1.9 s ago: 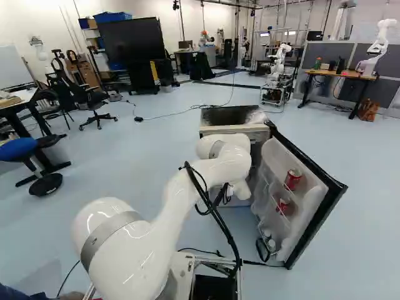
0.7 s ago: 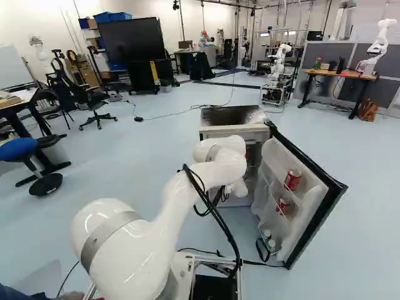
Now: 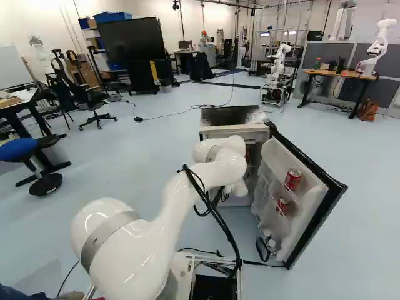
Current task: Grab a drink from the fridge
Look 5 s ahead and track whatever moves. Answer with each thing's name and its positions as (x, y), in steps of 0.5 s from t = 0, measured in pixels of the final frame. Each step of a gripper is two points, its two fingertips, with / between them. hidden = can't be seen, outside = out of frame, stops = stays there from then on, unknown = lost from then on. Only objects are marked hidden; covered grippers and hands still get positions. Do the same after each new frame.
robot's right gripper: (222, 154)/(234, 151) (225, 152)/(231, 150) (225, 148)/(231, 147) (225, 150)/(231, 149) (225, 154)/(232, 154) (224, 157)/(232, 157) (224, 157)/(232, 157) (223, 158)/(232, 158) (223, 155)/(231, 155) (223, 150)/(232, 150) (223, 144)/(232, 144)

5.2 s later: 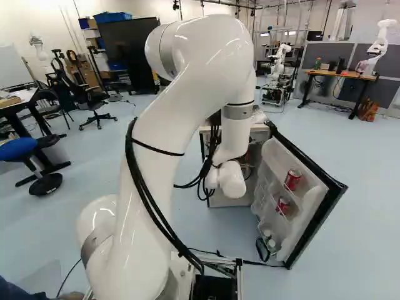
robot's right gripper: (223, 142)/(232, 142) (223, 136)/(233, 136) (223, 130)/(233, 130) (224, 126)/(233, 125) (224, 121)/(234, 119) (224, 118)/(234, 116) (226, 116)/(235, 114) (229, 113)/(238, 111) (229, 111)/(238, 109) (227, 109)/(236, 107) (225, 110)/(234, 108)

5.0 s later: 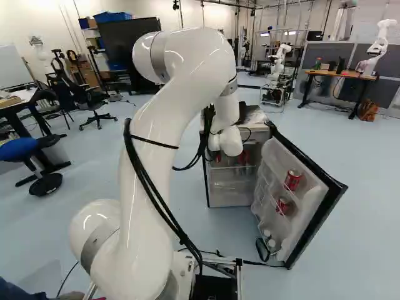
robot's right gripper: (225, 110)/(234, 108) (219, 112)/(241, 108) (218, 109)/(241, 105) (221, 105)/(246, 101) (234, 100)/(261, 96) (252, 95)/(281, 93) (273, 96)/(303, 97) (293, 100)/(324, 106) (309, 109)/(340, 120) (308, 117)/(336, 131) (305, 123)/(332, 139)

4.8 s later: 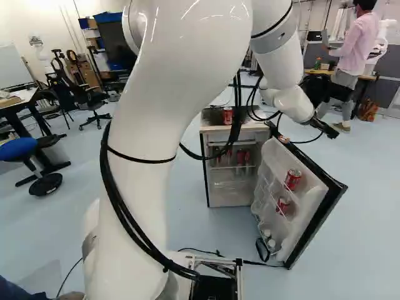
black mini fridge door: (295, 196) (295, 196) (295, 196) (295, 196) (290, 197) (273, 198) (257, 195) (251, 190) (246, 185) (242, 182) (240, 180)
robot's right gripper: (305, 121)/(332, 136) (305, 126)/(331, 142) (302, 131)/(327, 148) (297, 143)/(320, 162) (295, 150)/(317, 170) (293, 156)/(315, 179) (285, 161)/(306, 185) (279, 168)/(303, 194) (282, 176)/(311, 198) (285, 178)/(319, 196) (284, 176)/(321, 188)

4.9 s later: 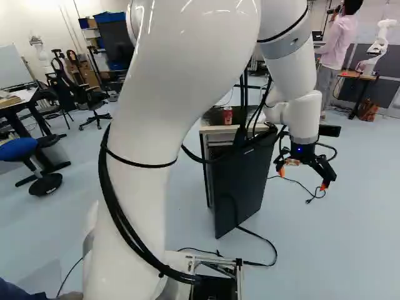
black mini fridge door: (241, 180) (239, 179) (239, 179) (239, 179) (239, 179) (239, 179) (238, 178) (238, 177) (238, 174) (238, 172) (238, 171)
robot's right gripper: (285, 177)/(321, 190) (281, 172)/(316, 181) (274, 166)/(307, 171) (264, 161)/(295, 165) (255, 154)/(285, 156) (245, 156)/(274, 158) (235, 159)/(262, 160) (225, 157)/(251, 157) (216, 153)/(242, 151) (212, 149)/(236, 146) (210, 148)/(234, 144)

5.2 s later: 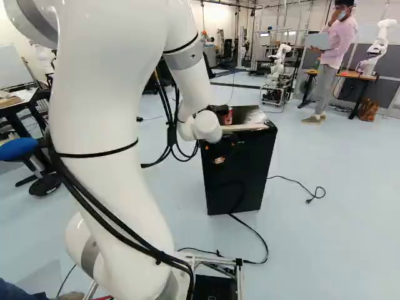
robot's right gripper: (210, 147)/(233, 143) (210, 145)/(233, 141) (210, 144)/(233, 140) (210, 143)/(233, 139) (210, 142)/(232, 138) (210, 143)/(232, 138) (208, 146)/(231, 143) (208, 145)/(233, 141) (207, 133)/(231, 129) (208, 123)/(232, 119) (212, 116)/(236, 113)

